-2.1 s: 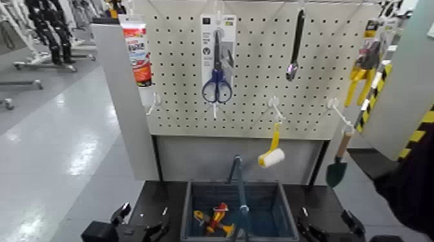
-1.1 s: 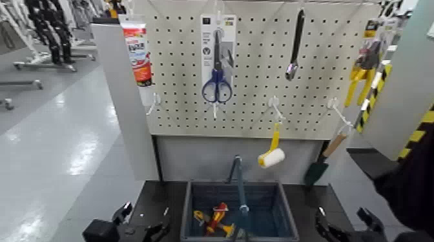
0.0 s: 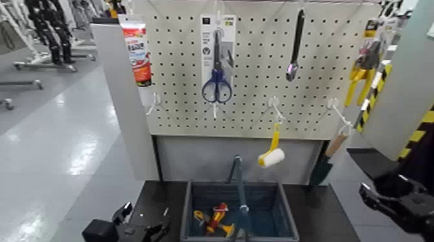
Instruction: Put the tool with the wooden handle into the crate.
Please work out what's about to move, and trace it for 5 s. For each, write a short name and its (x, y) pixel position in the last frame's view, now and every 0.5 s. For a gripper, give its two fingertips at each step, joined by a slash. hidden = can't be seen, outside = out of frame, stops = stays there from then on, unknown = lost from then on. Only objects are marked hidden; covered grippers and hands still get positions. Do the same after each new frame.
garden trowel with wooden handle: (326, 160) (329, 161) (324, 160) (328, 160) (342, 160) (334, 160) (326, 160) (329, 160) (336, 161) (346, 163) (348, 166)
robot's right gripper: (362, 191)/(398, 181) (364, 178)/(396, 165) (354, 168)/(381, 153) (340, 164)/(363, 148) (331, 162)/(352, 147) (320, 157)/(337, 143) (319, 150)/(325, 145) (322, 148)/(323, 147) (323, 149)/(325, 148) (336, 147)/(337, 146) (341, 151)/(343, 150)

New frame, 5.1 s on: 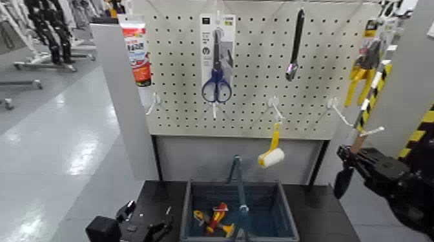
garden trowel with wooden handle: (349, 167) (342, 169) (327, 168) (307, 169) (283, 178) (261, 191) (246, 211) (239, 221) stops
robot's right gripper: (341, 151)/(342, 151) (337, 152)/(338, 152) (324, 152)/(325, 151) (304, 152)/(305, 152) (278, 163)/(279, 163) (258, 175)/(259, 175) (253, 179)/(261, 175) (259, 184)/(274, 177) (273, 182)/(295, 173) (292, 185)/(325, 177) (304, 199)/(343, 193)

